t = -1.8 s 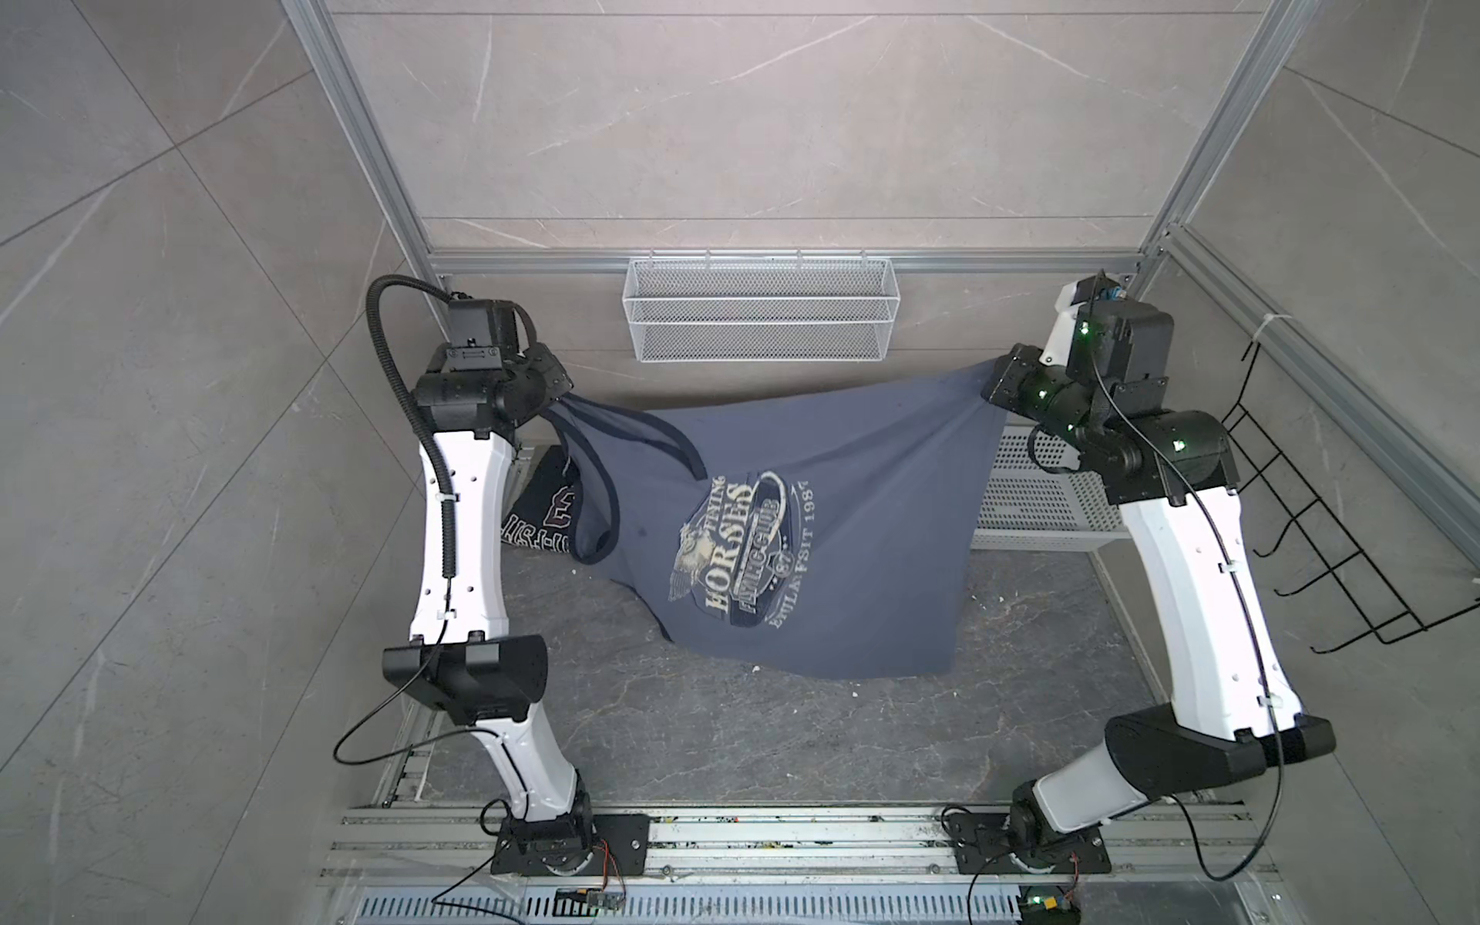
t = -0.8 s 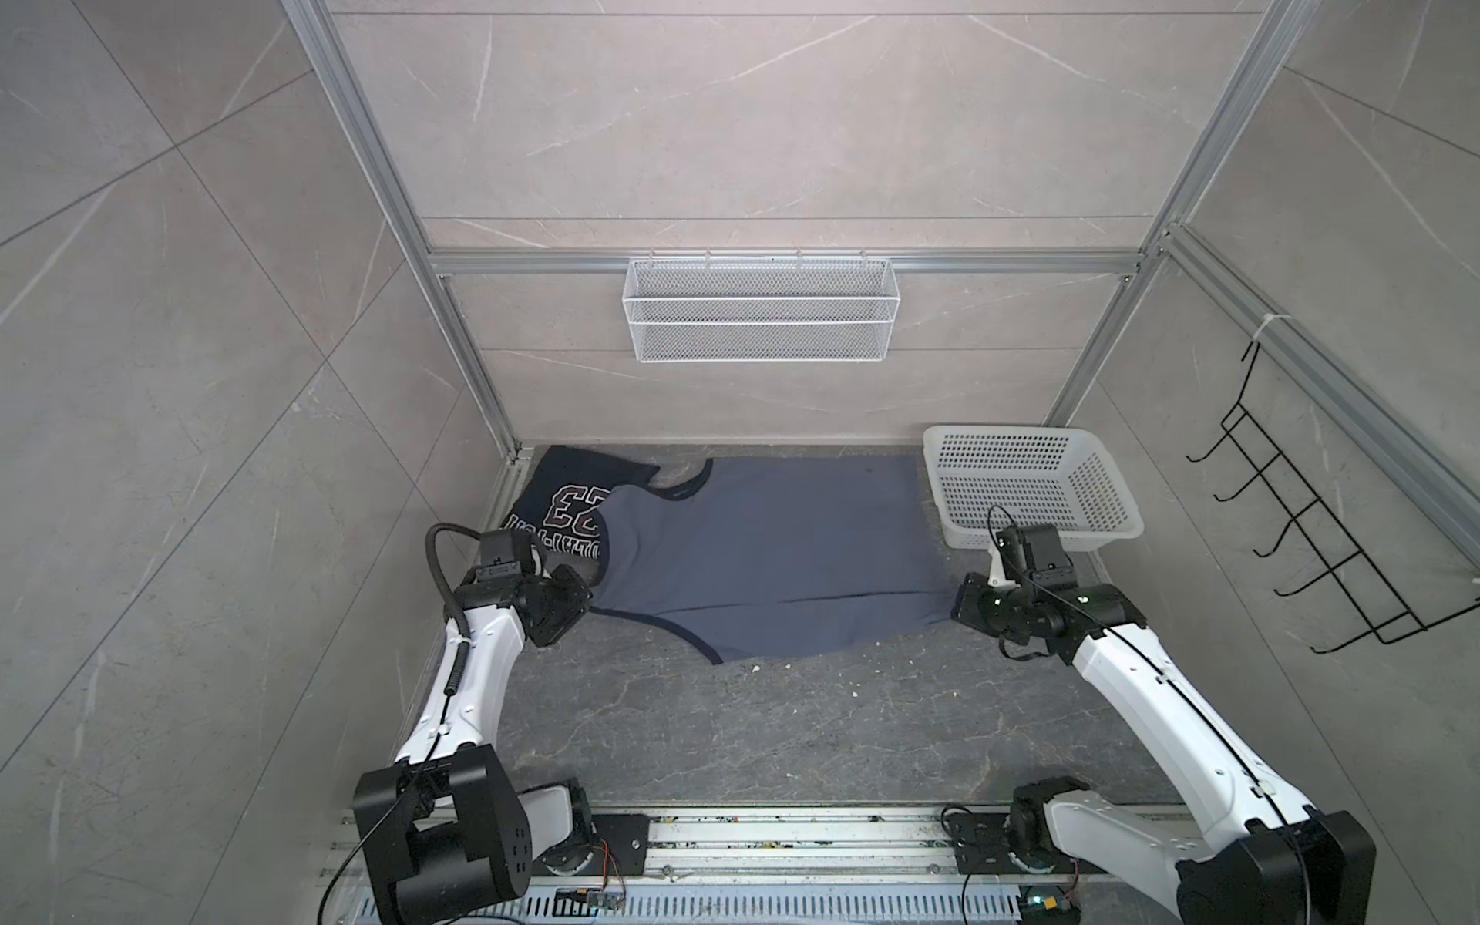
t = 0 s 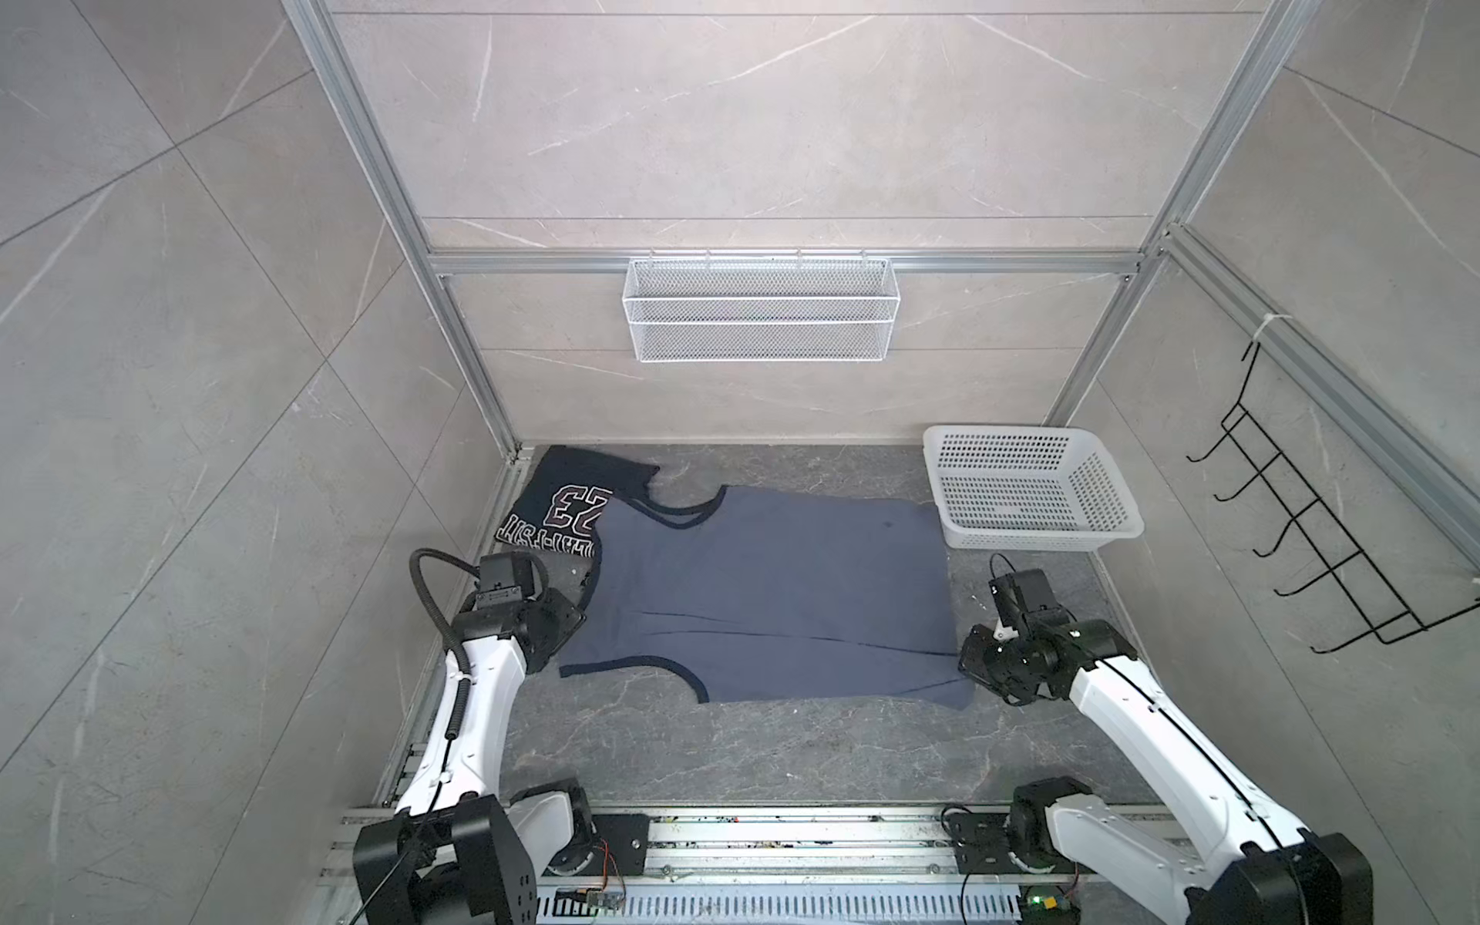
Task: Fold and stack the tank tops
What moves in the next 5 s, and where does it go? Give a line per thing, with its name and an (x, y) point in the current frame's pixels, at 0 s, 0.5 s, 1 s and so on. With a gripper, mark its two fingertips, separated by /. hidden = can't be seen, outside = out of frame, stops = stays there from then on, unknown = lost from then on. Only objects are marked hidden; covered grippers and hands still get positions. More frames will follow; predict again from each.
blue tank top with dark trim: (777, 597) (776, 598) (775, 600) (774, 604) (772, 616) (769, 629) (768, 636) (764, 636) (765, 623) stops
robot's left gripper: (552, 644)/(575, 616) (665, 659)/(700, 646) (697, 697)/(717, 689) (689, 705)/(690, 705) (658, 752)/(664, 749) (637, 696)/(665, 683) (701, 679)/(735, 670) (682, 696)/(723, 682) (681, 679)/(722, 662) (719, 591)/(759, 578) (696, 520)/(725, 507)
robot's right gripper: (968, 668)/(973, 671) (965, 669)/(969, 672) (964, 674)/(968, 676) (966, 677)/(971, 680) (966, 714)/(976, 721) (958, 666)/(993, 689) (901, 659)/(934, 674) (874, 624)/(906, 635) (860, 589)/(893, 598) (892, 599)/(927, 611) (905, 579)/(940, 591)

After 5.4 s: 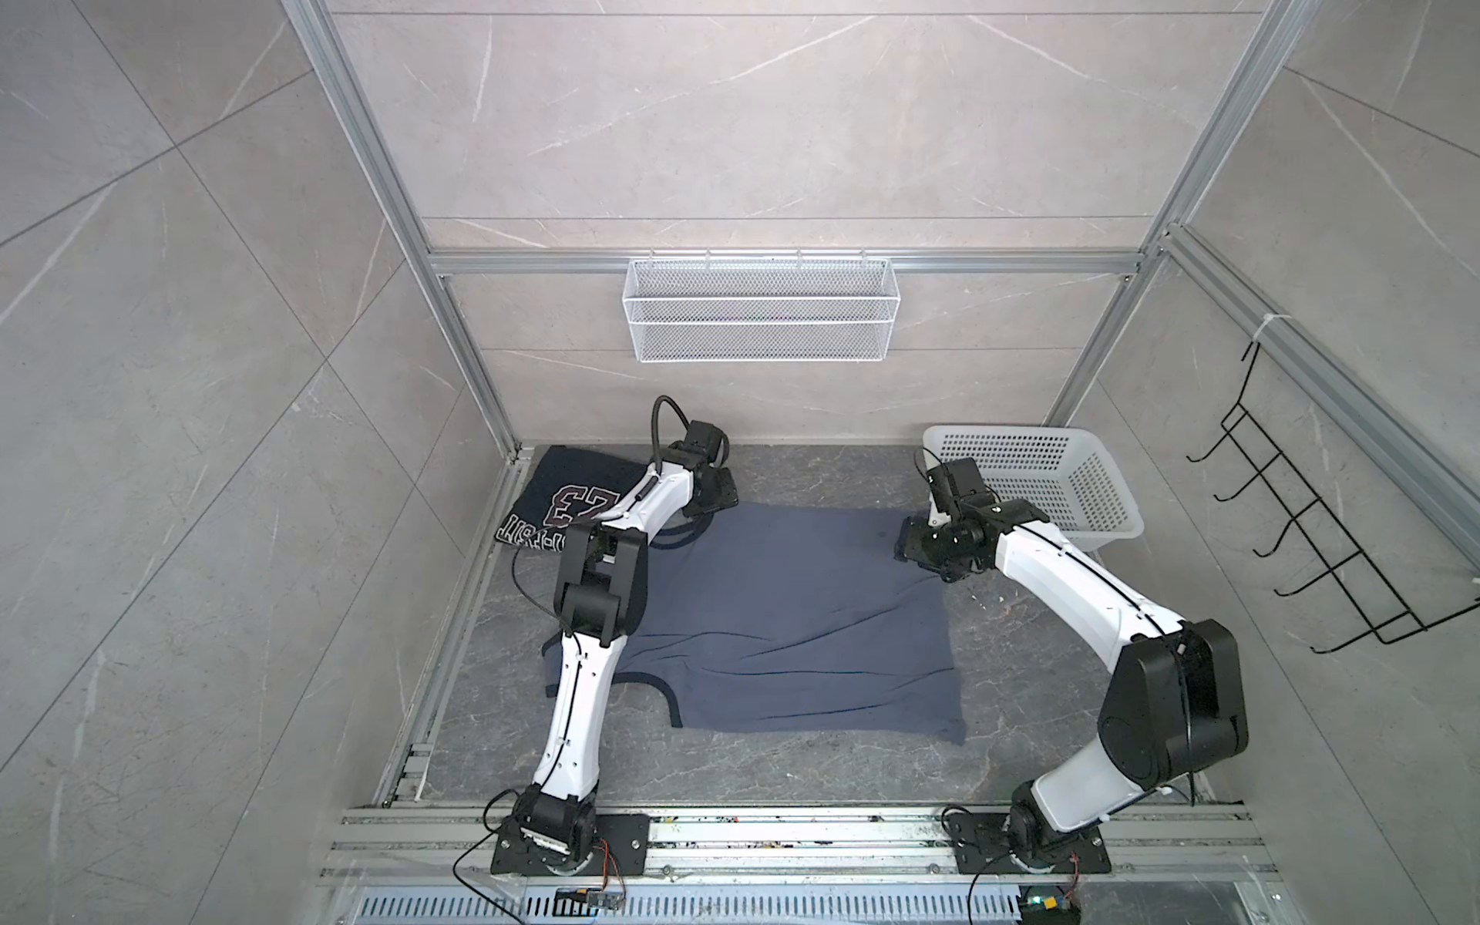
robot's left gripper: (712, 508)/(733, 499) (713, 508)/(723, 504) (709, 505)/(709, 505) (677, 506)/(678, 505) (676, 515)/(676, 515) (674, 513)/(675, 512) (679, 509)/(679, 509) (689, 501)/(690, 500) (708, 490)/(709, 490) (697, 504)/(697, 504) (694, 569)/(695, 568)
robot's right gripper: (896, 549)/(929, 561) (887, 543)/(919, 553) (876, 523)/(908, 533) (858, 492)/(886, 498) (859, 480)/(884, 485) (872, 490)/(890, 494) (879, 492)/(883, 493) (907, 476)/(909, 477) (922, 484)/(923, 484) (925, 501)/(927, 501) (936, 552)/(937, 554)

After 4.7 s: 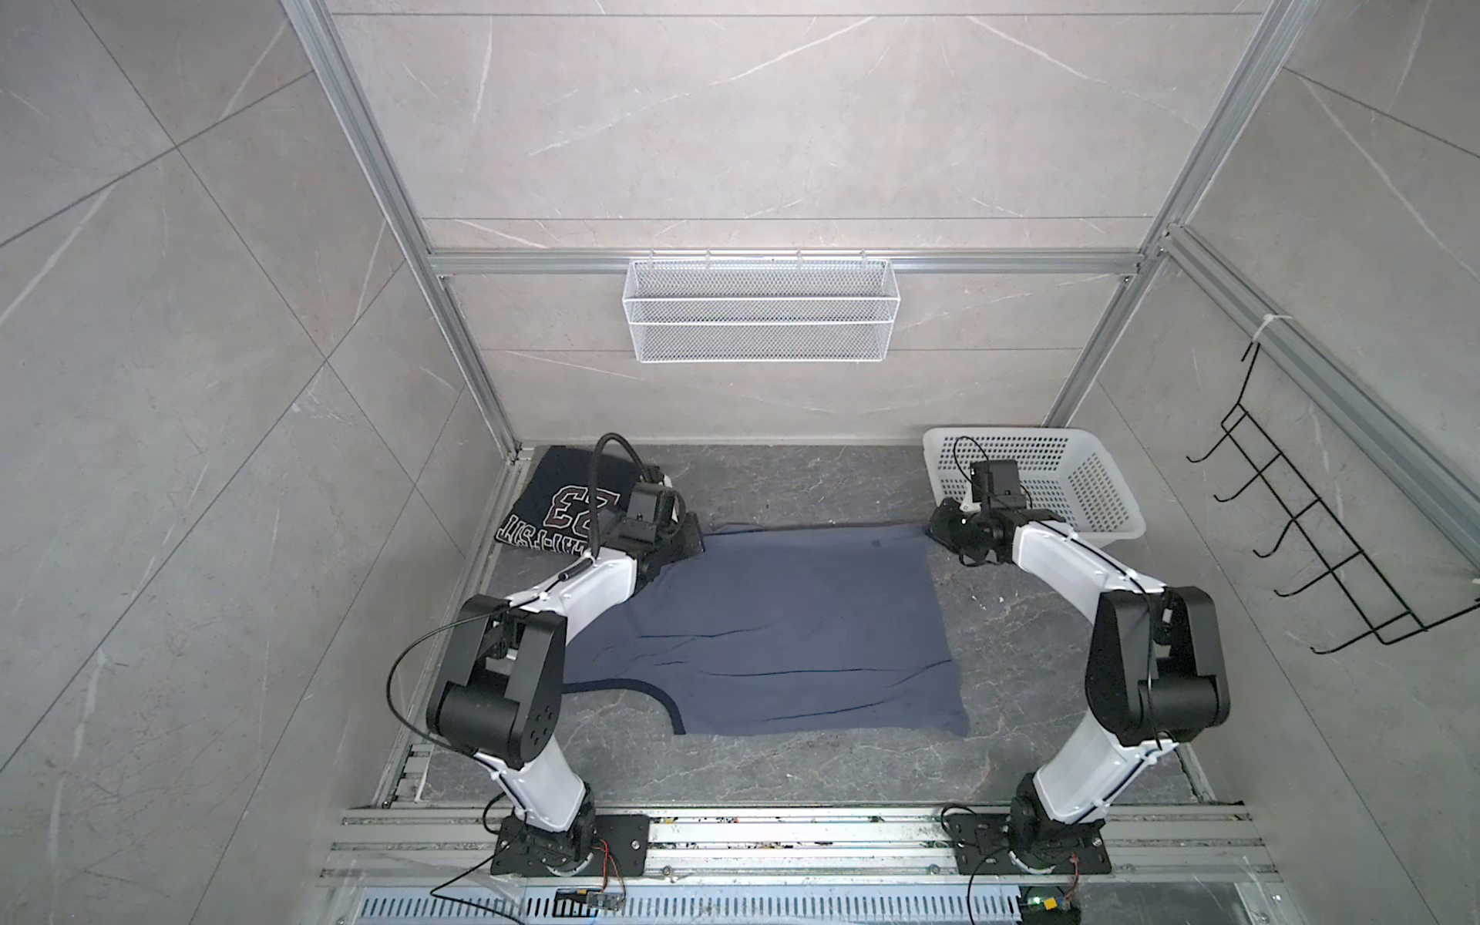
blue tank top with dark trim: (770, 629) (770, 636) (770, 638) (774, 640) (791, 645) stops
robot's left gripper: (694, 533)/(695, 533) (697, 592)/(698, 591) (674, 614)/(692, 607) (726, 581)/(747, 576) (771, 621)/(794, 618) (671, 544)/(698, 530) (635, 542)/(662, 533) (622, 559)/(639, 554) (595, 586)/(610, 577) (592, 601)/(615, 579) (592, 620)/(621, 580)
robot's right gripper: (933, 527)/(935, 528) (938, 581)/(941, 583) (933, 587)/(959, 609) (875, 562)/(902, 577) (904, 586)/(930, 604) (923, 586)/(949, 606) stops

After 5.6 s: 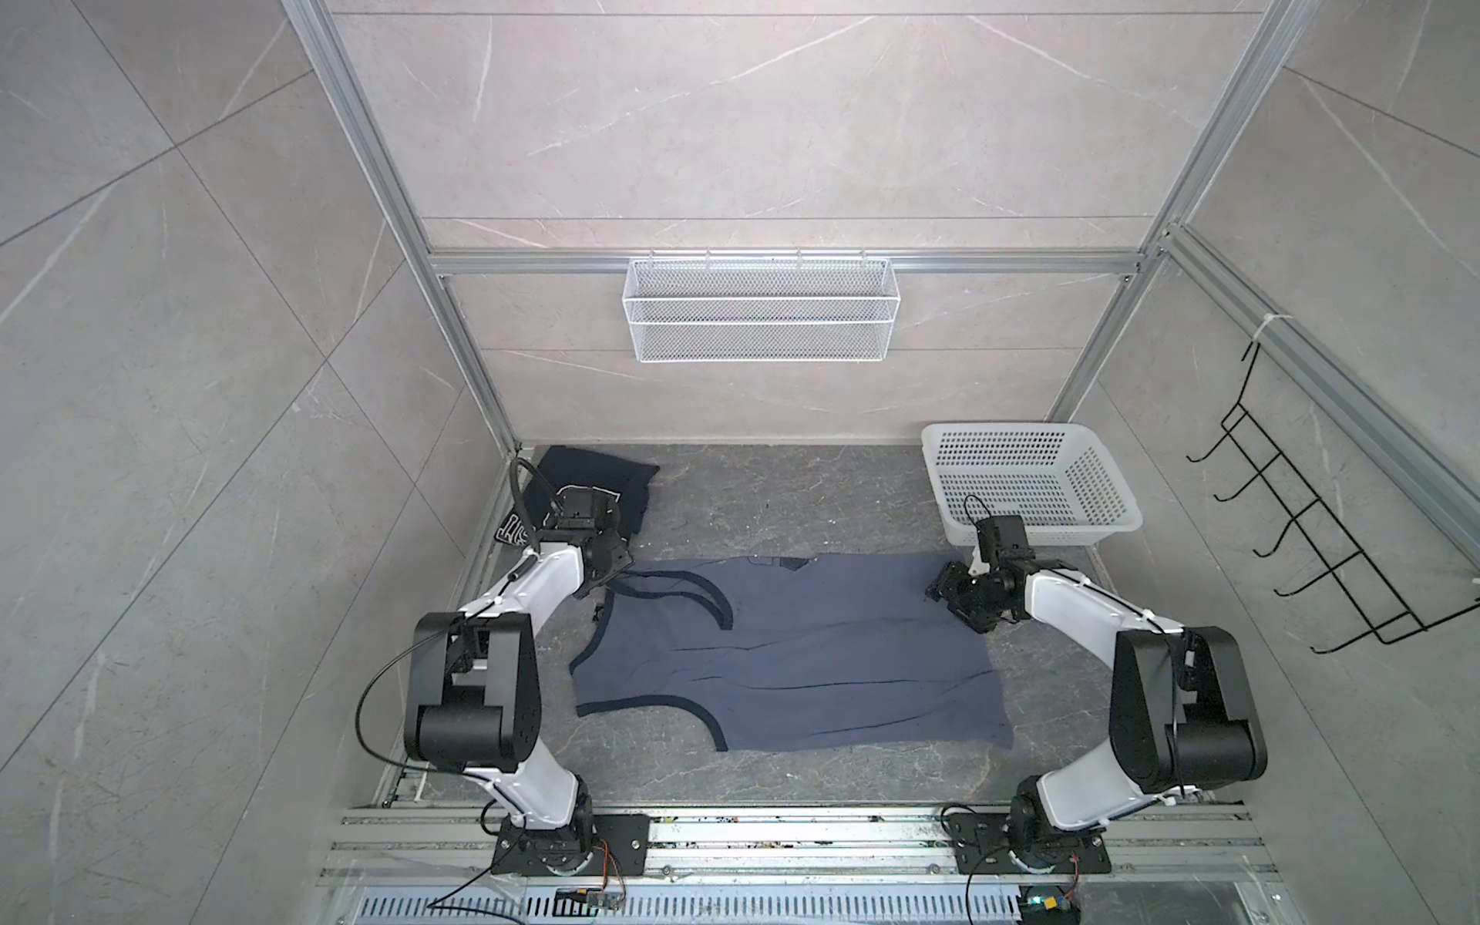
robot's left gripper: (589, 580)/(619, 558) (606, 583)/(614, 577) (593, 587)/(597, 583) (580, 605)/(603, 585) (629, 588)/(668, 565) (683, 599)/(717, 585) (677, 578)/(716, 565) (688, 666)/(726, 658) (690, 742)/(720, 734) (702, 739)/(724, 733) (713, 735)/(720, 733)
robot's right gripper: (926, 592)/(953, 613) (926, 596)/(953, 616) (927, 602)/(955, 623) (930, 601)/(959, 621) (889, 585)/(925, 600) (859, 607)/(895, 618) (867, 595)/(904, 605) (964, 653)/(1001, 675) (988, 687)/(1018, 714) (976, 707)/(993, 724) (984, 707)/(990, 713)

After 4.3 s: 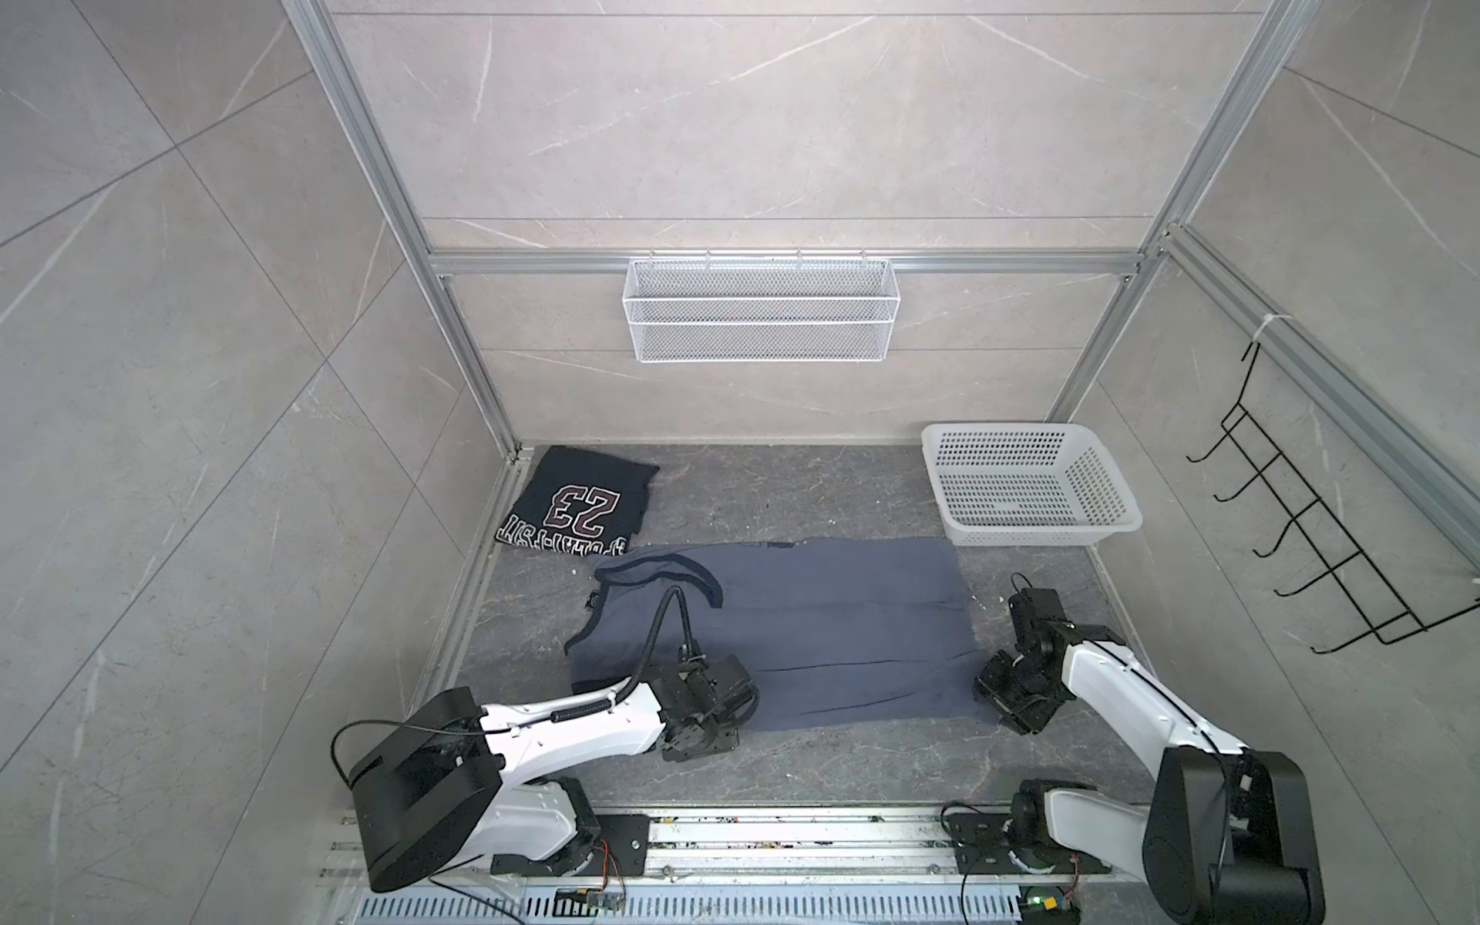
blue tank top with dark trim: (789, 634) (789, 634) (789, 632) (788, 624) (785, 613) (782, 606) stops
robot's left gripper: (698, 742)/(722, 734) (708, 736)/(721, 732) (723, 731)/(726, 731) (728, 695)/(730, 694) (729, 633)/(731, 632) (719, 621)/(721, 620) (718, 620)/(721, 618) (713, 614)/(722, 610) (697, 610)/(729, 599) (727, 630)/(760, 623) (716, 639)/(748, 631)
robot's right gripper: (978, 698)/(1001, 720) (978, 707)/(990, 719) (990, 708)/(994, 711) (996, 665)/(1001, 669) (967, 612)/(973, 616) (970, 595)/(975, 599) (963, 592)/(968, 596) (958, 580)/(973, 591) (936, 596)/(958, 610) (914, 634)/(949, 658) (941, 621)/(972, 648)

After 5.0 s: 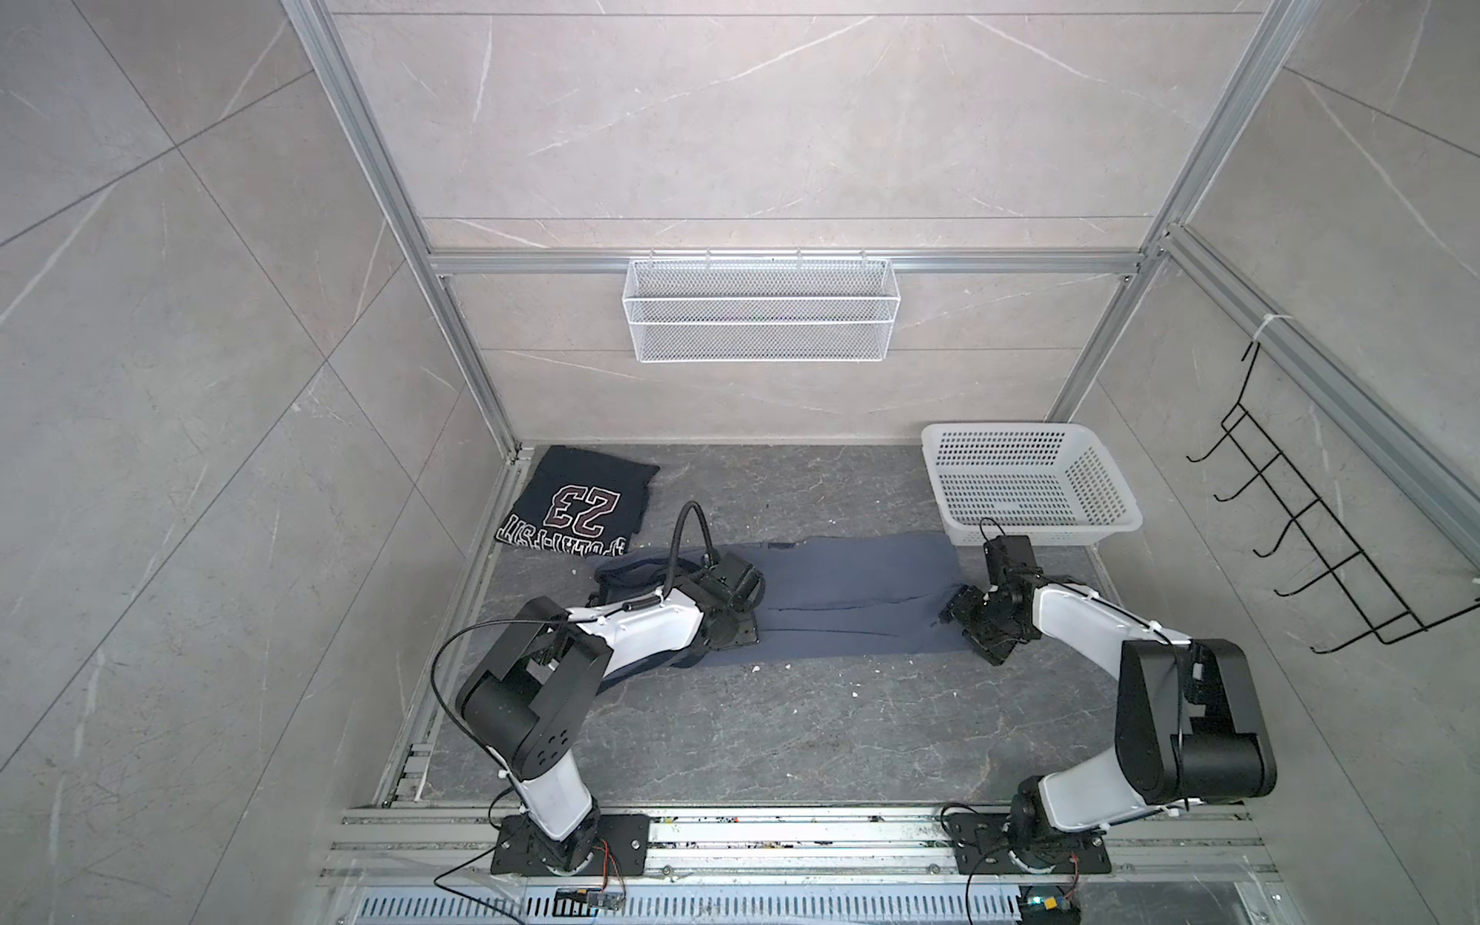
robot's left gripper: (716, 639)/(748, 631) (716, 641)/(748, 633) (715, 642)/(748, 633) (720, 647)/(758, 638) (655, 669)/(698, 650) (585, 745)/(618, 712) (608, 708)/(626, 690) (621, 666)/(625, 663) (607, 653)/(609, 650) (578, 672)/(596, 636) (595, 664)/(624, 630)
robot's right gripper: (943, 620)/(974, 648) (946, 603)/(980, 631) (925, 611)/(960, 643) (949, 608)/(985, 640) (976, 600)/(1016, 631) (966, 602)/(1006, 633) (961, 605)/(999, 636) (961, 607)/(999, 637) (961, 607)/(999, 637) (960, 604)/(999, 633) (929, 594)/(972, 616)

